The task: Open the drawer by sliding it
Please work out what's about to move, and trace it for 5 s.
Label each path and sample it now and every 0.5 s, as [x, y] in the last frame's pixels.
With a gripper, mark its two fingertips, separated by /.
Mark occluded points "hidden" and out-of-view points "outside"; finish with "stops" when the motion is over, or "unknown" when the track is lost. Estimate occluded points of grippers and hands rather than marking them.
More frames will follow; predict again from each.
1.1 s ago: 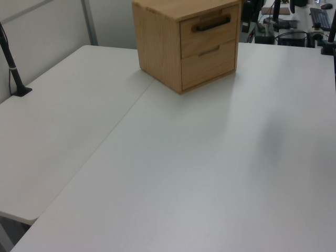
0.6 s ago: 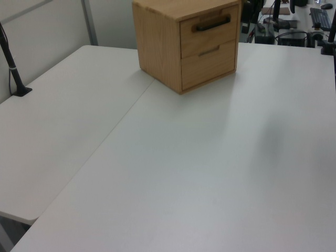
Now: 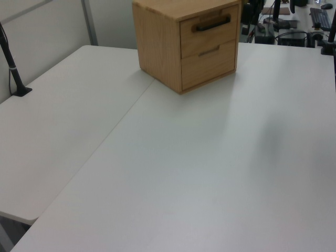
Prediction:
wooden drawer with black handle: [190, 25] [190, 25] [190, 25] [190, 25] [190, 25] [190, 25] [190, 25] [190, 25] [190, 25] [192, 26] [201, 29]
gripper: [253, 25]/[245, 35] [253, 30]/[244, 39] [248, 32]/[231, 35] [245, 30]/[224, 29] [243, 31]/[222, 29] [234, 26]/[220, 21] [224, 22]/[214, 17] [220, 26]/[211, 20] [218, 29]/[213, 26] [218, 29]/[213, 26] [233, 33]/[228, 31]

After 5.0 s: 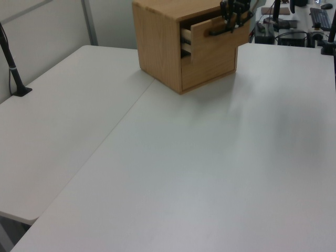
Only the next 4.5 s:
wooden drawer with black handle: [200, 29] [216, 34] [230, 39] [233, 40] stops
gripper: [232, 33]/[227, 31] [250, 37]/[244, 36] [268, 38]/[262, 38] [285, 23]/[266, 22] [283, 19]/[258, 21] [269, 30]/[253, 37] [248, 41]/[238, 51] [244, 43]/[237, 53] [245, 35]/[236, 44] [246, 27]/[237, 36]

